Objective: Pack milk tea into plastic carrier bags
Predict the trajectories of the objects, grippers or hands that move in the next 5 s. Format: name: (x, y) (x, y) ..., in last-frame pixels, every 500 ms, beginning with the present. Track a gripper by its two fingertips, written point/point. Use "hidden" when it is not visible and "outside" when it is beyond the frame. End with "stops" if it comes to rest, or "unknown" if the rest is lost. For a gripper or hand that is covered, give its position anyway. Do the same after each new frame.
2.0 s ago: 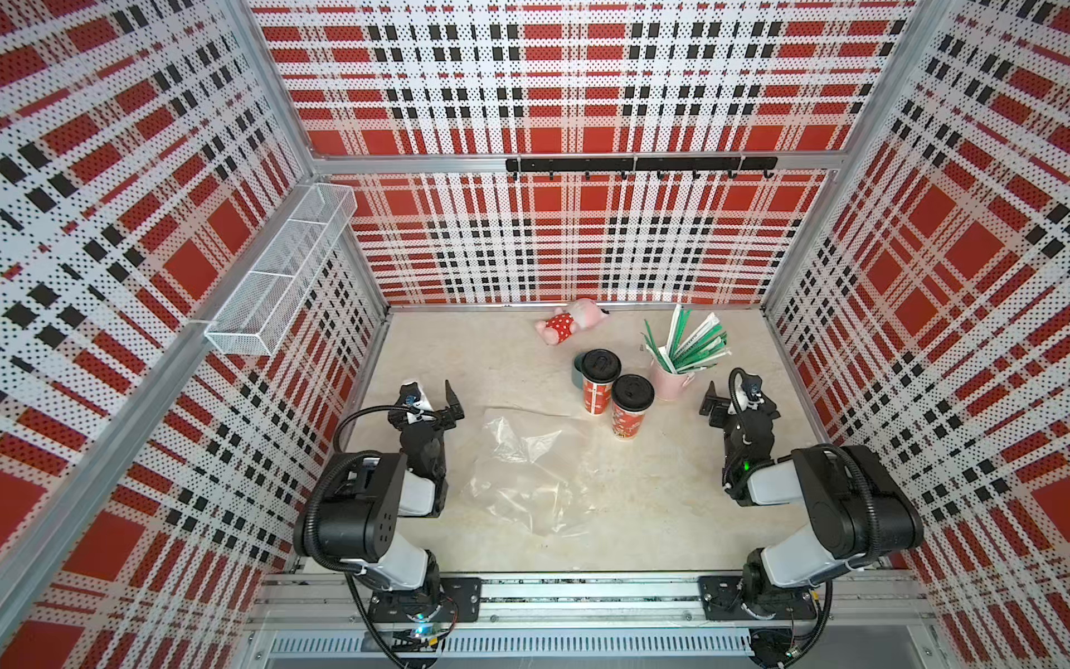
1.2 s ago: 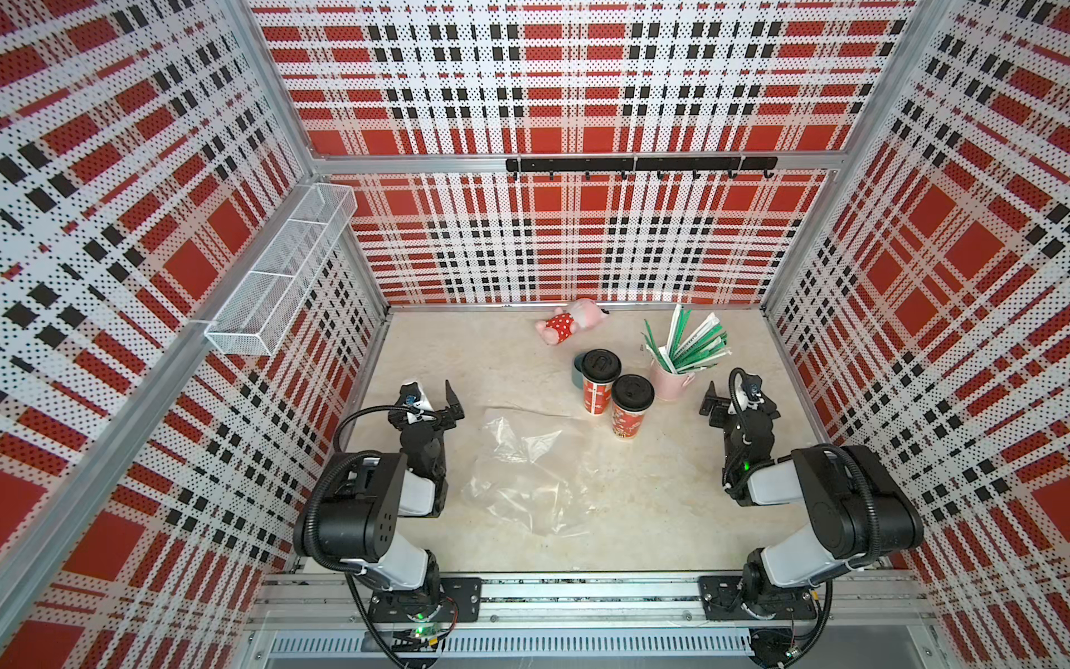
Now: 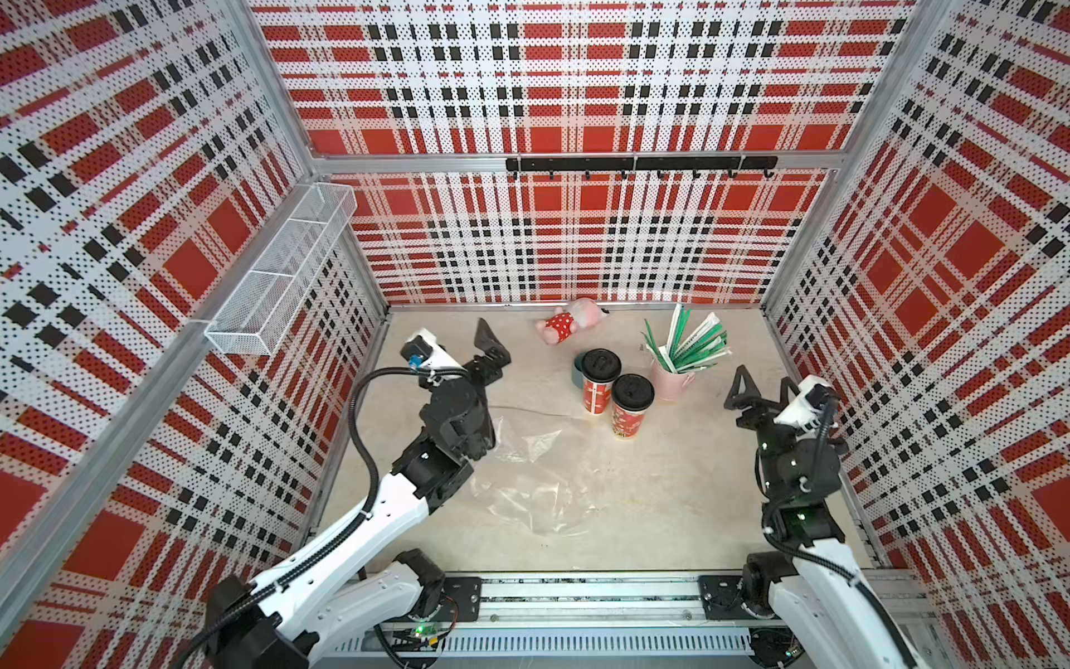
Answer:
clear plastic carrier bag: (537, 468) (537, 468) (537, 468) (537, 467) (537, 466) (538, 464) (542, 459) (548, 451) (569, 441) (583, 425) (573, 442)
robot's left gripper: (447, 348)/(488, 324) (551, 440)/(594, 443) (577, 455)/(617, 459) (575, 464)/(608, 467) (567, 462)/(594, 464) (576, 456)/(581, 457) (571, 438)/(572, 438) (562, 425)/(562, 425) (563, 411)/(563, 411) (561, 408)/(562, 408) (543, 419)/(543, 418)
robot's right gripper: (739, 368)/(781, 379) (702, 402)/(737, 419) (694, 414)/(728, 431) (690, 419)/(723, 434) (691, 418)/(724, 433) (682, 421)/(713, 435) (628, 453)/(658, 455) (586, 464)/(614, 462) (592, 430)/(600, 430) (602, 409)/(604, 409) (600, 423)/(611, 421)

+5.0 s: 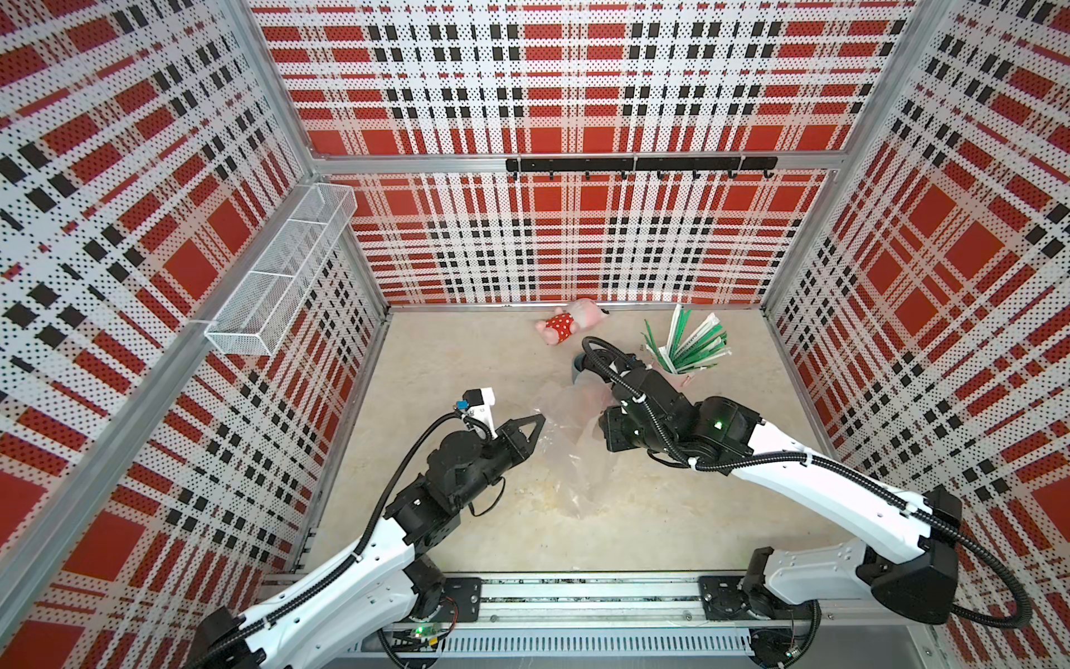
clear plastic carrier bag: (573, 442) (563, 448) (557, 450) (554, 451) (565, 440) (573, 433) (581, 426) (582, 427) stops
robot's left gripper: (543, 419)/(543, 418) (540, 415)/(540, 414) (539, 412)/(540, 412) (531, 417)/(532, 416) (516, 406)/(535, 392) (535, 418)/(569, 409) (541, 418)/(566, 412) (537, 412)/(544, 409) (534, 411)/(556, 401) (551, 408)/(582, 403) (552, 410)/(583, 408)
robot's right gripper: (600, 423)/(611, 421) (587, 423)/(614, 416) (582, 410)/(614, 400) (563, 419)/(573, 416) (567, 408)/(569, 408) (573, 409)/(574, 408) (578, 404)/(579, 404) (586, 407)/(587, 407) stops

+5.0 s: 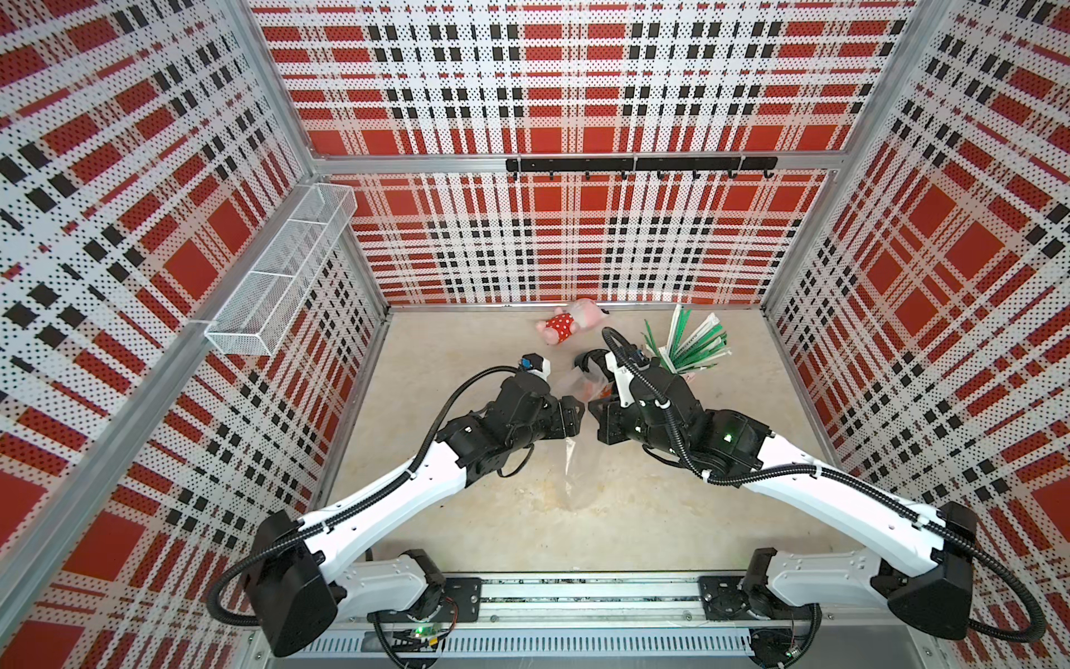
robot's left gripper: (552, 410)/(583, 408) (548, 403)/(560, 401) (538, 405)/(564, 402) (549, 406)/(582, 405) (554, 417)/(583, 418) (537, 413)/(550, 412) (556, 403)/(594, 405) (559, 426)/(595, 435) (534, 413)/(560, 415) (531, 411)/(564, 412) (536, 414)/(549, 414)

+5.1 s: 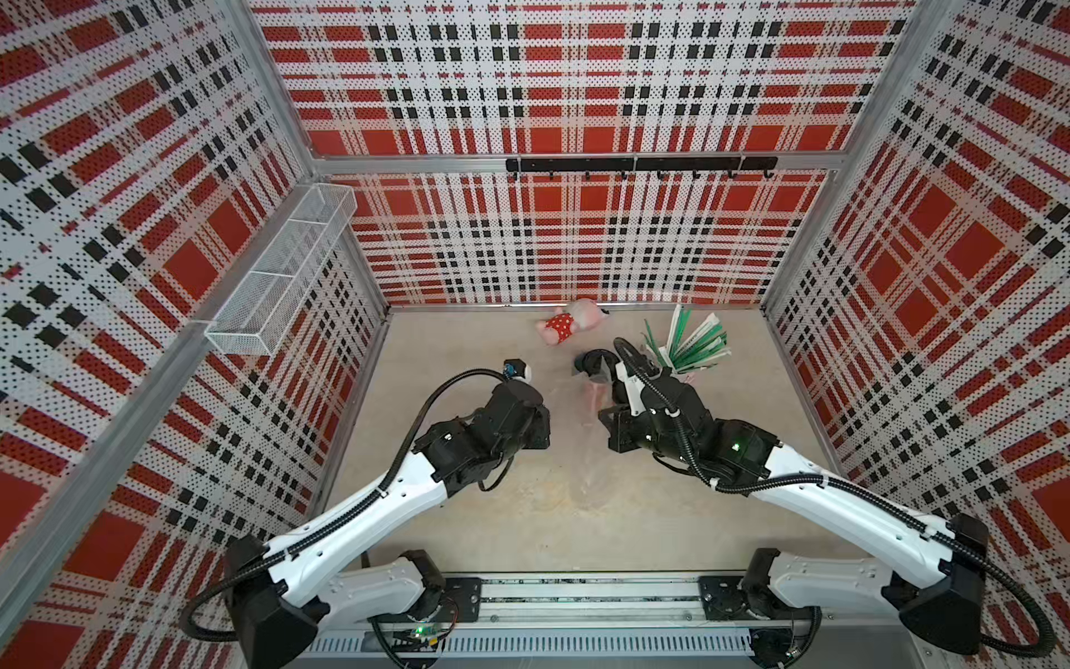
robot's left gripper: (531, 416)/(549, 415) (534, 419)/(551, 419) (547, 409)/(550, 409) (551, 404)/(553, 404) stops
robot's right gripper: (601, 414)/(602, 414) (600, 415)/(601, 415) (598, 420)/(621, 414) (634, 405)/(679, 397) (616, 415)/(657, 403) (618, 407)/(660, 396) (610, 399)/(651, 389) (608, 396)/(649, 387) (608, 398)/(648, 387) (615, 396)/(652, 387) (639, 387)/(680, 381)

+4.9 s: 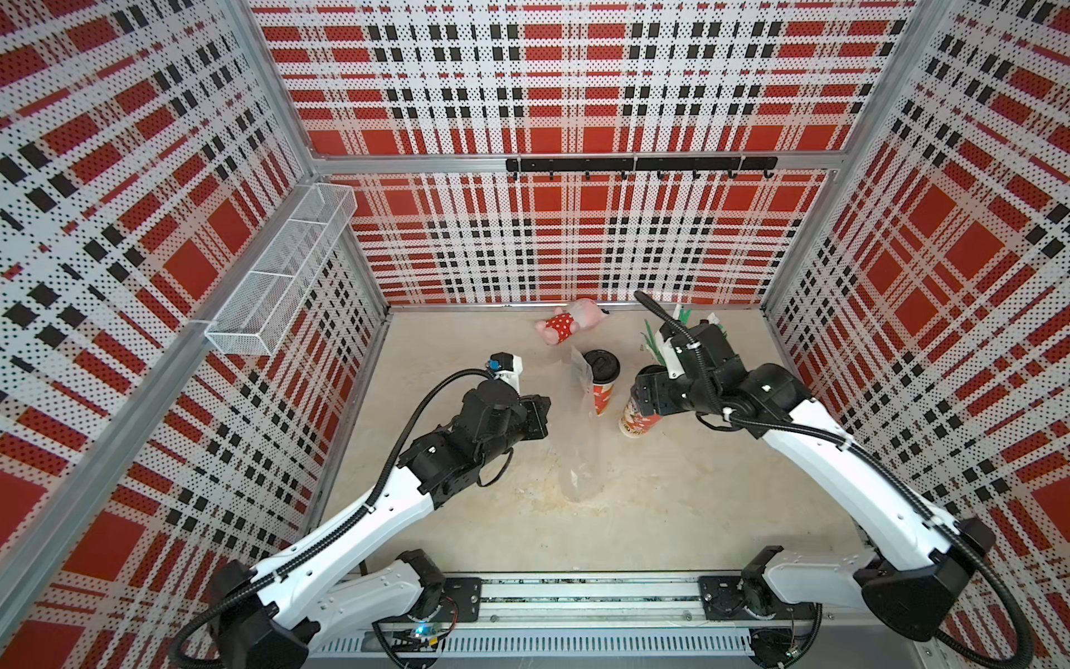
clear plastic carrier bag: (577, 426) (577, 423) (578, 425) (577, 426) (573, 428) (570, 430) (568, 430) (567, 433) (563, 444) (558, 450) (553, 455)
red milk tea cup with black lid: (644, 401) (649, 361) (597, 388) (599, 413) (587, 418) (582, 416) (578, 420) (575, 430) (569, 443) (563, 452) (560, 455)
robot's left gripper: (547, 401)/(549, 401) (551, 397)/(553, 397) (553, 399)/(555, 399) (548, 402)/(550, 402) (545, 405)/(547, 404) (543, 404)/(545, 403) (540, 402)/(542, 402) (537, 404)/(539, 404) (531, 408)/(532, 408) (523, 412)/(523, 412) (517, 417)/(517, 417)
robot's right gripper: (634, 392)/(675, 385) (644, 352)/(688, 342) (589, 379)/(628, 361) (587, 404)/(625, 387) (574, 415)/(613, 393) (568, 419)/(606, 395) (563, 423)/(600, 398) (560, 433)/(596, 408) (555, 442)/(592, 419) (547, 450)/(584, 428) (542, 455)/(579, 432)

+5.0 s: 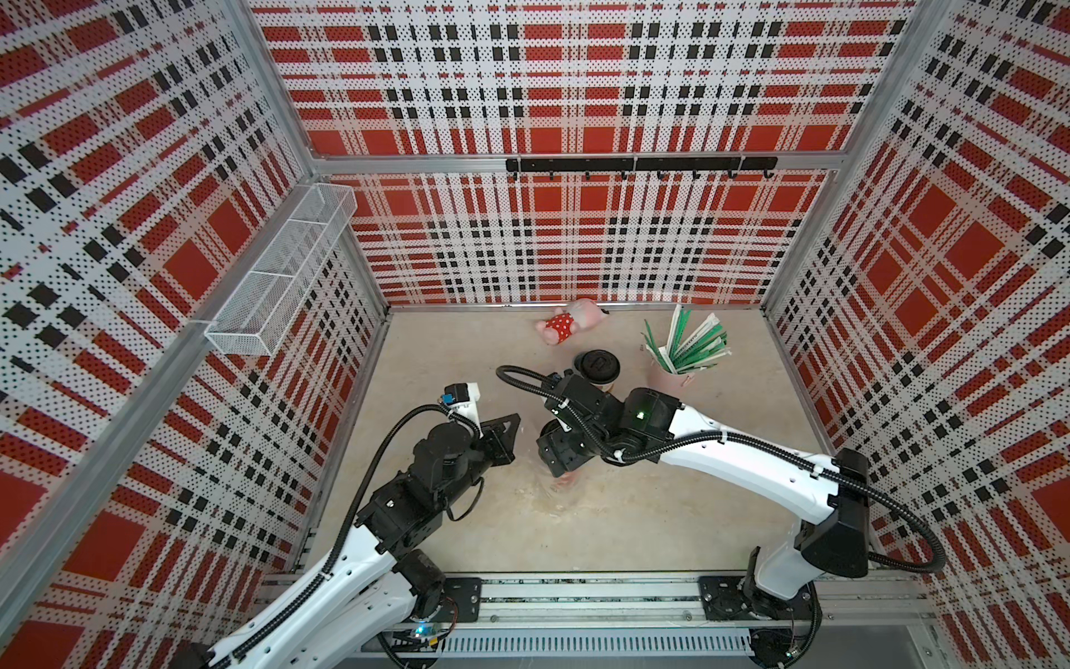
clear plastic carrier bag: (553, 455) (552, 458) (552, 458) (550, 457) (550, 450) (550, 445) (550, 437) (552, 425) (553, 414) stops
robot's left gripper: (517, 417)/(517, 417) (512, 422)/(513, 422) (510, 424)/(511, 424) (510, 425)/(510, 425) (513, 425)/(514, 425) (520, 408)/(520, 408) (525, 398)/(526, 398) stops
robot's right gripper: (542, 455)/(579, 432) (544, 460)/(580, 439) (541, 462)/(580, 438) (537, 454)/(578, 428) (564, 419)/(604, 401) (568, 416)/(588, 407) (575, 414)/(581, 411) (582, 406)/(583, 405) (584, 397)/(586, 396) (587, 402)/(588, 401) (595, 406)/(596, 405)

